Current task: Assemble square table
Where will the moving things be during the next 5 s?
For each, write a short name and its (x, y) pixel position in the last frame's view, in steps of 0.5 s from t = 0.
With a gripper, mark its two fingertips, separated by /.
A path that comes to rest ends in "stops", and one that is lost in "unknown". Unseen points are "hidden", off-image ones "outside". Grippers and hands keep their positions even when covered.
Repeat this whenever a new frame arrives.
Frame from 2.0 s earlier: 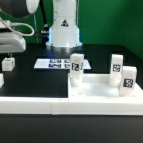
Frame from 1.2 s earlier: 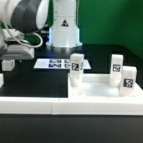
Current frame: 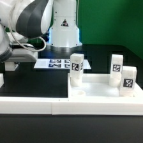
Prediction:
white table leg: (11, 64) (10, 57) (9, 49) (23, 44) (31, 43) (44, 45) (61, 53) (89, 58) (96, 58) (98, 58) (99, 59)
gripper: (6, 63)/(15, 63) (6, 56)/(14, 56) (4, 48)/(13, 47) (18, 41)/(29, 41) (27, 38)/(38, 39) (42, 40)/(54, 40) (60, 48)/(72, 50) (83, 51)/(95, 52) (88, 52)/(100, 54) (96, 51)/(108, 53) (96, 51)/(108, 53)

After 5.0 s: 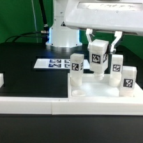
white table leg: (99, 59) (93, 62) (87, 66) (83, 69) (84, 70) (87, 71) (89, 73) (82, 72) (78, 76) (80, 77) (81, 78)
gripper: (96, 51)/(108, 53) (94, 52)/(106, 53) (86, 63)/(97, 65) (80, 61)/(92, 63) (81, 61)/(92, 64) (82, 63)/(93, 65) (88, 66)/(100, 68) (78, 62)/(90, 64) (76, 70)/(87, 73) (78, 70)/(90, 73) (71, 68)/(97, 74)

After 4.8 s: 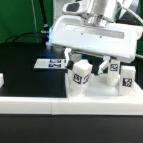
gripper: (74, 69)/(93, 73) (71, 68)/(97, 74) (70, 67)/(97, 73) (53, 55)/(80, 62) (55, 40)/(82, 48) (74, 49)/(104, 61) (74, 49)/(103, 61) (70, 37)/(103, 39) (64, 37)/(97, 39) (56, 49)/(86, 48) (57, 57)/(87, 59)

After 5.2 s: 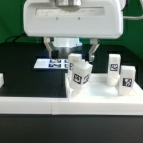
white table leg: (81, 78) (81, 78) (81, 78) (77, 77) (76, 77) (76, 77) (77, 77) (79, 77) (78, 77) stops
gripper: (57, 59)/(86, 60) (62, 63)/(90, 65) (62, 67)/(89, 71) (65, 68)/(84, 70) (68, 68)/(80, 70) (69, 68)/(81, 70) (70, 69)/(77, 72) (76, 66)/(76, 70) (77, 66)/(74, 69) (82, 66)/(89, 74) (73, 68)/(93, 76)

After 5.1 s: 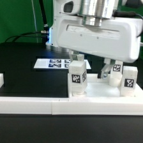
gripper: (75, 70)/(97, 77) (68, 68)/(94, 72) (58, 59)/(85, 59) (58, 60)/(83, 59) (63, 66)/(89, 66) (64, 74)/(91, 78) (69, 75)/(86, 78) (73, 74)/(81, 78) (79, 75)/(81, 79) (87, 76)/(84, 81) (83, 72)/(88, 81)

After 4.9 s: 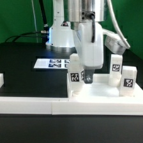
white table leg: (76, 77) (76, 77) (76, 77) (78, 77) (81, 78) (79, 78) stops
gripper: (85, 72)/(87, 81) (79, 72)/(91, 81) (68, 72)/(91, 77) (70, 72)/(86, 76) (74, 73)/(80, 76) (76, 73)/(73, 76) (79, 71)/(85, 78) (72, 72)/(89, 78) (69, 75)/(96, 78) (66, 75)/(94, 78) (74, 76)/(86, 77)

